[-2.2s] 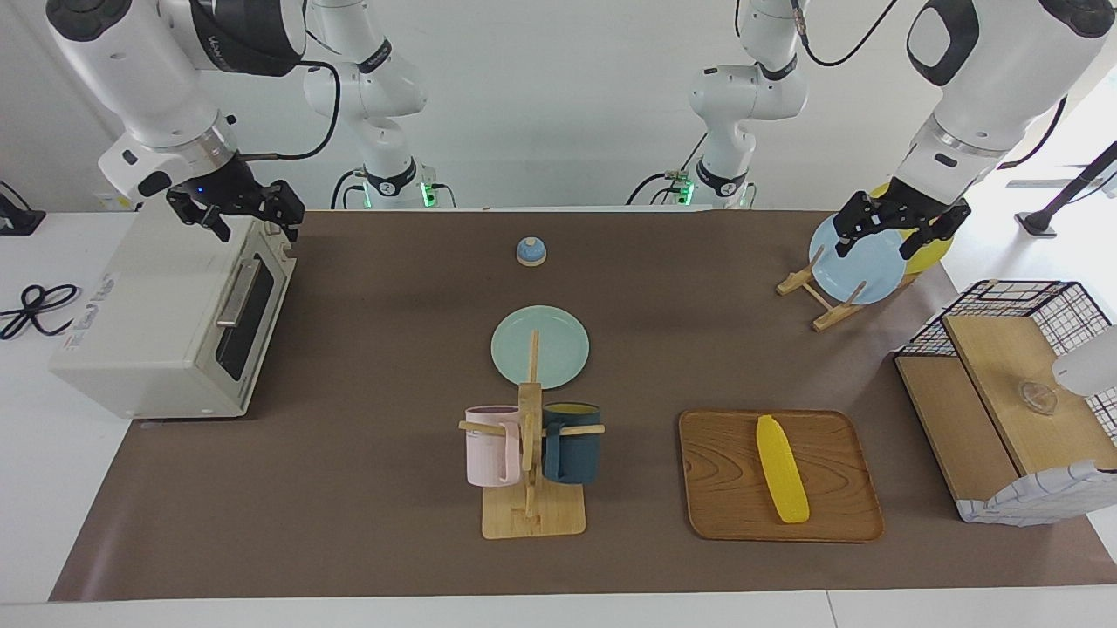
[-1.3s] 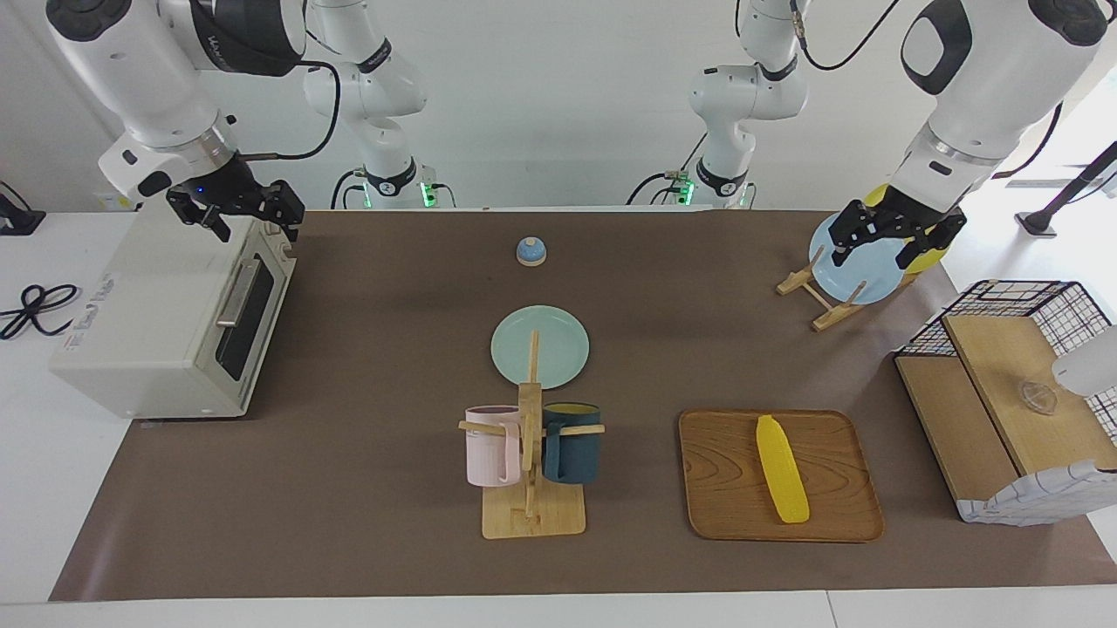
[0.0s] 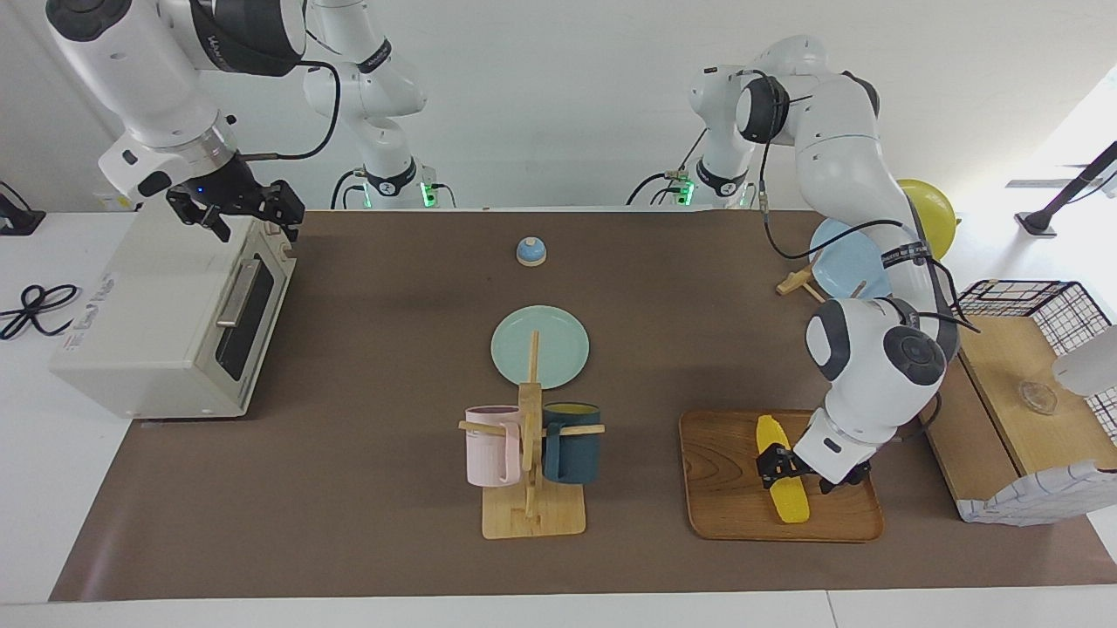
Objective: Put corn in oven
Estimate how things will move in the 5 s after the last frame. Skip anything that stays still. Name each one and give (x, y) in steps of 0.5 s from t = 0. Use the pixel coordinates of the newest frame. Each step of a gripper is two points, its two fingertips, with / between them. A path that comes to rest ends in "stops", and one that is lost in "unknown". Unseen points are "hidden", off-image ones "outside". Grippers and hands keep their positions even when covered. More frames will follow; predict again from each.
yellow corn cob: (782, 467) (782, 467) (776, 453) (718, 368) (604, 327) (555, 324) (549, 332) stops
oven door with glass window: (250, 318) (250, 318) (250, 318) (250, 318) (250, 318) (250, 318) (250, 318) (250, 318) (257, 318) (286, 330) (304, 342)
robot's left gripper: (771, 485)/(824, 488) (766, 493)/(811, 496) (771, 490)/(801, 492) (709, 396)/(738, 394) (579, 337)/(607, 338) (536, 337)/(562, 338) (532, 349)/(557, 351) (528, 346)/(572, 348) (590, 340)/(638, 340) (746, 319)/(799, 322) (840, 264)/(898, 269)
robot's right gripper: (228, 237)/(290, 237) (228, 237)/(290, 237) (225, 235)/(287, 235) (228, 268)/(258, 266) (243, 273)/(244, 273) (243, 284)/(243, 284) (233, 287)/(233, 287) (232, 292)/(233, 292) (257, 298)/(257, 298) (333, 346)/(334, 346) (352, 367)/(353, 367)

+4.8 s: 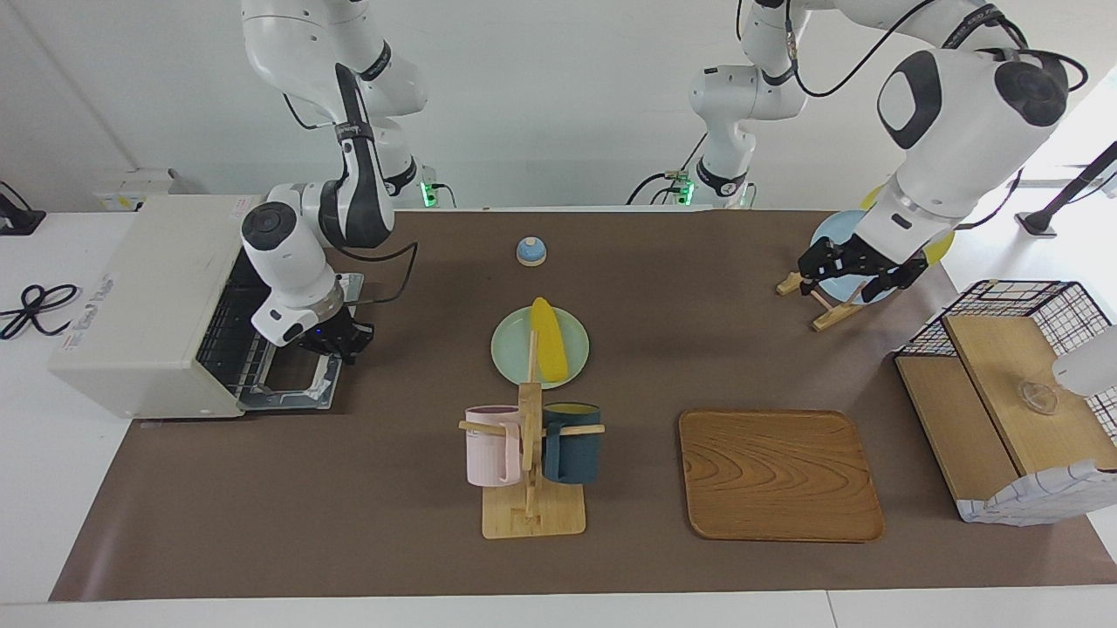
yellow corn cob: (548, 340) (548, 340) (548, 340) (548, 340) (548, 340) (543, 342) (493, 348) (373, 353) (293, 340) (251, 328) (233, 327)
pale green plate: (539, 347) (539, 347) (539, 347) (539, 347) (539, 347) (535, 349) (492, 353) (379, 356) (304, 344) (263, 329) (240, 328)
robot's left gripper: (808, 290)/(865, 296) (858, 227)/(917, 231) (863, 224)/(923, 228) (872, 239)/(934, 241) (870, 241)/(931, 243) (871, 228)/(933, 230) (871, 228)/(932, 230) (868, 228)/(929, 231) (868, 228)/(929, 231) (874, 226)/(934, 228) (865, 214)/(925, 216)
robot's right gripper: (349, 362)/(349, 362) (353, 373)/(361, 373) (452, 357)/(489, 355) (569, 352)/(615, 353) (576, 361)/(605, 361) (571, 360)/(591, 360) (555, 352)/(556, 352) (453, 360)/(454, 360) (351, 333)/(352, 333) (308, 324)/(309, 324) (289, 325)/(293, 325)

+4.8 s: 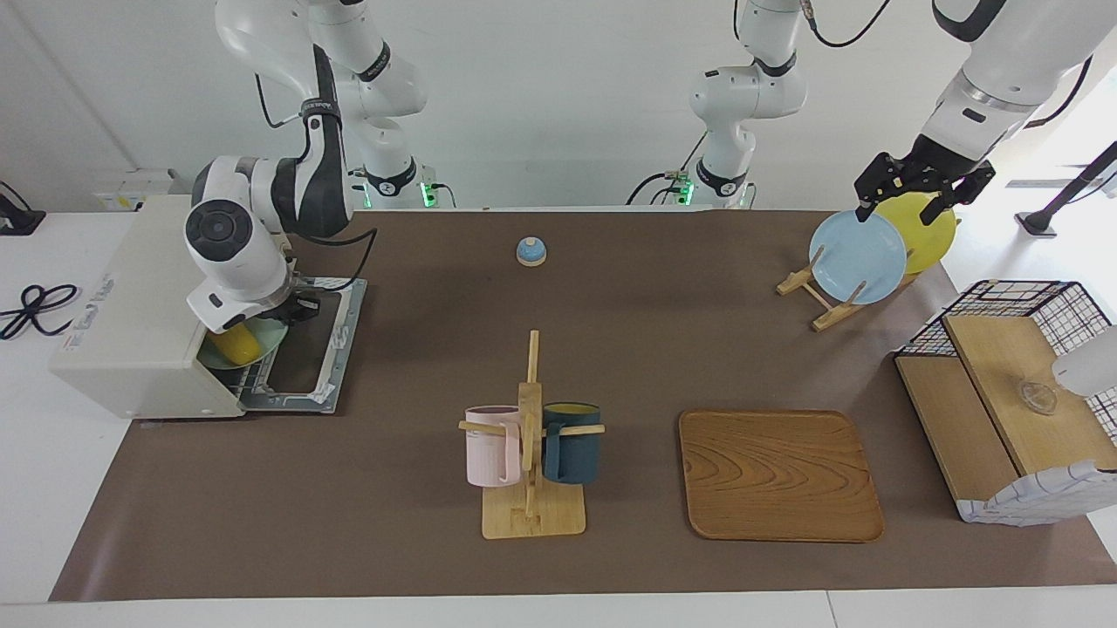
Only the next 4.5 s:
oven door with glass window: (305, 344) (305, 344) (305, 344) (305, 344) (304, 342) (288, 330) (261, 319) (250, 318) stops
robot's right gripper: (287, 322)/(289, 322) (280, 327)/(309, 328) (342, 333)/(359, 333) (367, 348)/(368, 348) (355, 346)/(356, 346) (329, 325)/(330, 325) (247, 294)/(249, 295) (236, 272)/(260, 273) (226, 238)/(281, 239) (234, 239)/(298, 238)

